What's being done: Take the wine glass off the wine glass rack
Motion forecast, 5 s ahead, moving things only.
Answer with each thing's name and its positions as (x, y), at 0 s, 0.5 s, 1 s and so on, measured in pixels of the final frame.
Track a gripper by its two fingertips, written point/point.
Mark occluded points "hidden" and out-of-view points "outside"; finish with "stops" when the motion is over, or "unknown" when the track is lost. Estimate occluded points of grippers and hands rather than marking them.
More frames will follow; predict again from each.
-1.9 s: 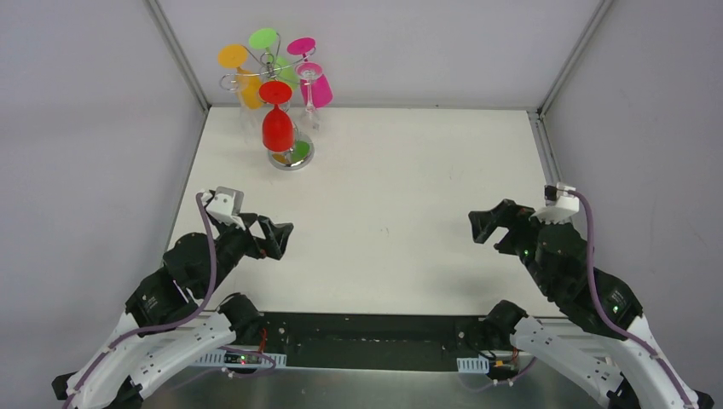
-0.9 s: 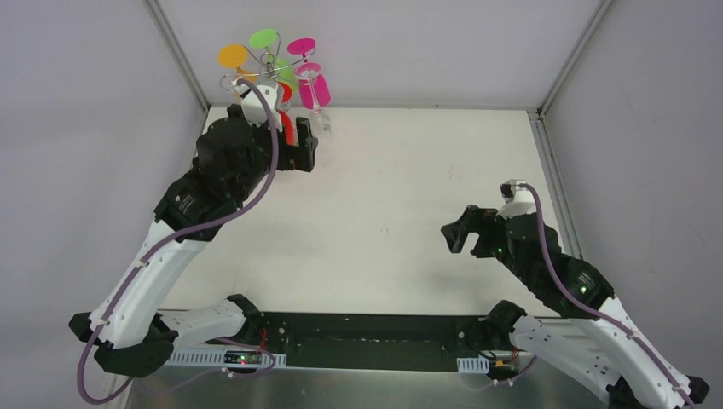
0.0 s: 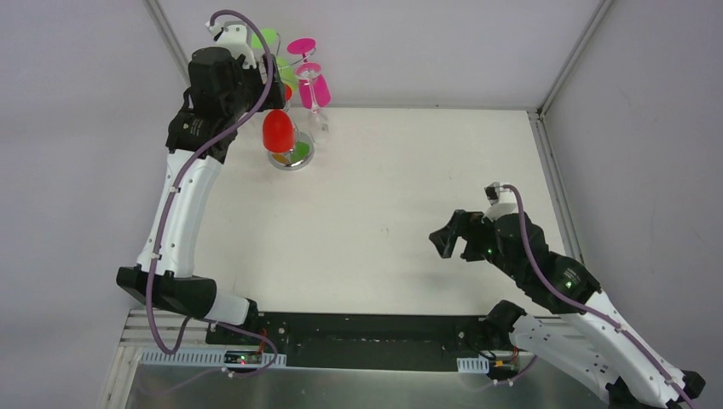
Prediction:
red wine glass: (278, 122) (278, 122) (278, 122) (278, 122) (278, 122) (278, 122) (279, 122) (284, 120) (293, 118) (297, 119) (303, 120)
robot's left gripper: (253, 87)/(285, 86) (257, 73)/(280, 74) (250, 68)/(275, 69) (252, 57)/(277, 60) (258, 54)/(281, 58) (266, 56)/(282, 60) (268, 57)/(276, 59) (269, 56)/(277, 58) (273, 56)/(279, 58) (274, 58)/(278, 59) (280, 59)/(284, 60)
robot's right gripper: (431, 235)/(462, 233) (429, 238)/(460, 235) (426, 238)/(456, 236) (424, 239)/(455, 236) (421, 240)/(452, 238) (420, 241)/(451, 238) (417, 242)/(447, 239) stops

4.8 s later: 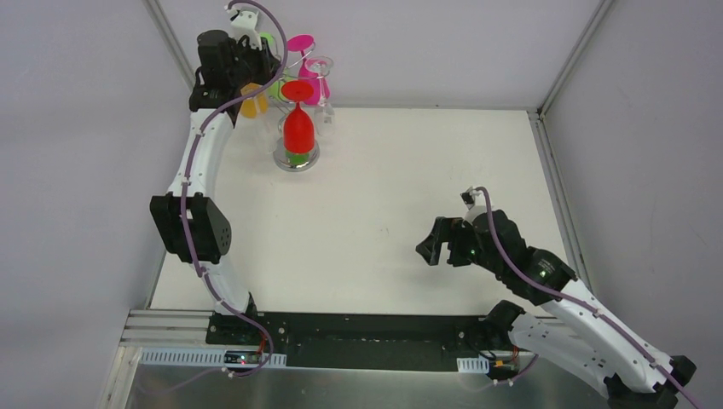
red wine glass: (298, 121) (318, 122) (329, 119) (332, 117) (333, 121) (333, 123) (328, 121) (328, 120) (323, 119) stops
robot's left gripper: (276, 59)/(281, 60) (289, 61)/(292, 62) (291, 63)/(292, 63) (291, 63)/(291, 63) (294, 66)/(295, 67) (295, 70)/(296, 70) (290, 68)/(290, 68) (287, 67)/(288, 67) (282, 62)/(286, 63) (273, 63)/(280, 64) (257, 64)/(265, 64)

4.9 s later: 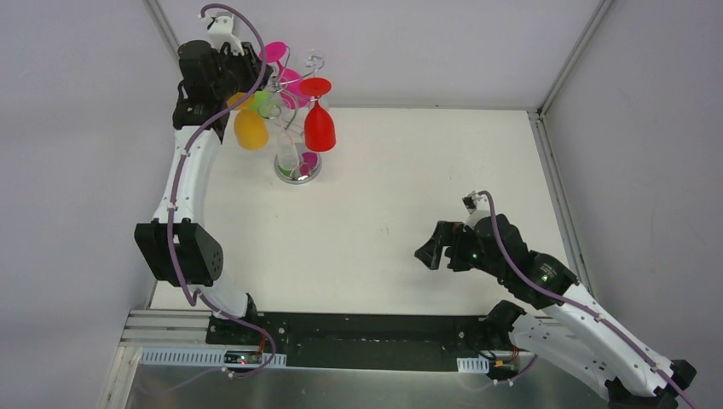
robot's left gripper: (262, 65)/(270, 65) (248, 54)/(257, 51) (254, 54)/(261, 47) (261, 62)/(265, 53) (266, 65)/(270, 55) (277, 67)/(280, 58) (279, 67)/(281, 61) (280, 65)/(281, 64) (283, 63)/(283, 63) (286, 61)/(286, 61) (289, 61)/(289, 61)

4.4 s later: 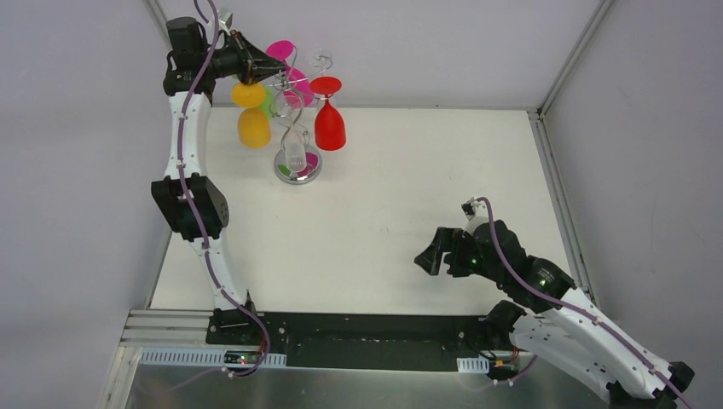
chrome wine glass rack with hanging glasses: (293, 121) (296, 121) (299, 121) (318, 128) (344, 149) (362, 170) (375, 182) stops
red wine glass: (329, 119) (332, 119) (335, 120) (352, 126) (382, 152) (403, 181) (415, 192) (425, 196) (423, 201) (419, 200) (417, 198)
robot's left gripper: (286, 61)/(286, 61) (289, 61)/(289, 61) (291, 60)/(291, 59) (312, 60)/(312, 60) (351, 89)/(352, 88) (369, 110)/(369, 109) (387, 126)/(387, 125) (397, 128)/(397, 128) (397, 135)/(397, 134) (392, 138)/(395, 136) (389, 136)/(394, 133)
robot's right gripper: (416, 260)/(443, 258) (416, 259)/(444, 259) (417, 260)/(444, 259) (419, 260)/(445, 260) (432, 258)/(460, 258) (441, 257)/(469, 258) (445, 258)/(472, 260) stops

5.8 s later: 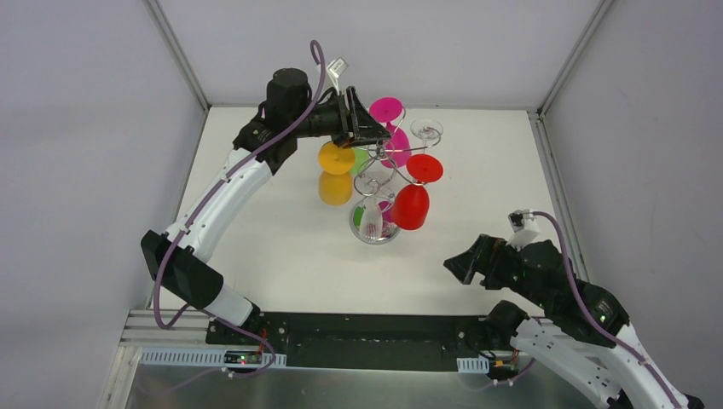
robot's left gripper: (384, 138)/(391, 133) (378, 122)/(386, 117) (365, 128)/(378, 122) (330, 139)/(354, 139) (303, 173)/(331, 177) (293, 197)/(321, 203) (285, 217)/(313, 226) (283, 219)/(312, 228) stops
robot's right gripper: (446, 261)/(472, 263) (446, 261)/(473, 263) (456, 246)/(484, 248) (452, 227)/(482, 229) (443, 200)/(474, 207) (450, 153)/(470, 173) (441, 160)/(445, 174) (439, 159)/(441, 168) (438, 161)/(439, 167) (437, 162)/(437, 164) (431, 166)/(431, 168)

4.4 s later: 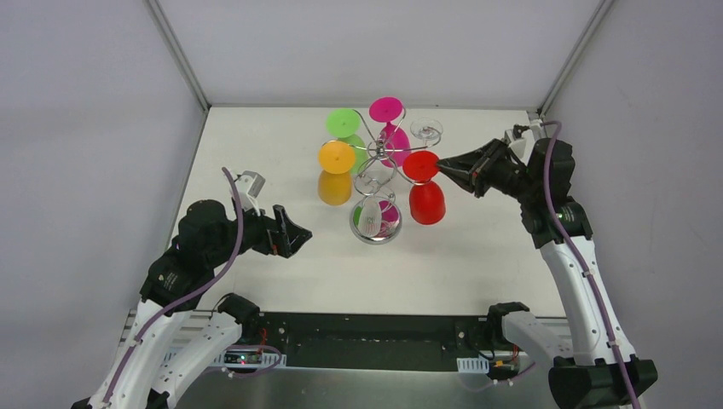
red wine glass: (425, 191) (422, 190) (419, 189) (416, 189) (413, 192) (410, 195) (413, 190) (416, 184) (422, 182) (431, 193) (435, 210)
robot's right gripper: (437, 162)/(438, 164) (432, 165)/(433, 167) (430, 167)/(430, 167) (434, 168)/(434, 168) (436, 176)/(436, 176) (431, 175)/(431, 175) (429, 169)/(429, 169) (432, 163)/(432, 163) (440, 161)/(440, 161) (451, 174)/(451, 174) (453, 207)/(453, 207)

